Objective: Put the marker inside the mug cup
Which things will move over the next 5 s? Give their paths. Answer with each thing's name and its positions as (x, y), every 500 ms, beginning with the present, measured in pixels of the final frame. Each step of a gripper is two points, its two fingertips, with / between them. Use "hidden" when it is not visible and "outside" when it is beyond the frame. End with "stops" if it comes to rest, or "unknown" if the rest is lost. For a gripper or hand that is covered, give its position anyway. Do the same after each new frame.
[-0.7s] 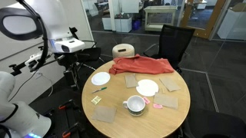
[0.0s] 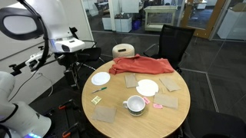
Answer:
marker with green cap: (99, 90) (99, 90) (99, 90) (99, 90) (99, 90) (99, 90) (99, 90) (99, 90) (99, 90) (101, 88) (104, 86)
gripper: (77, 89)/(78, 79) (81, 82)/(79, 75) (90, 75)/(85, 70) (96, 76)/(92, 71) (101, 78)/(97, 72) (104, 82)/(100, 76) (103, 88)/(100, 82) (103, 90)/(100, 84) (104, 92)/(101, 85) (104, 92)/(103, 88) (104, 90)/(104, 89)

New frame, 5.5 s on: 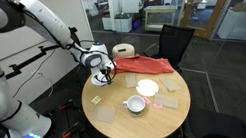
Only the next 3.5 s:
marker with green cap: (106, 84) (114, 76) (123, 72) (130, 75) (138, 79) (142, 85) (142, 94) (140, 99)
gripper: (110, 84)/(109, 83) (119, 74)/(119, 73) (130, 67)/(129, 66) (139, 68)/(138, 67) (144, 74)/(144, 73) (146, 83)/(147, 82) (145, 93)/(146, 92) (143, 99)/(144, 96)

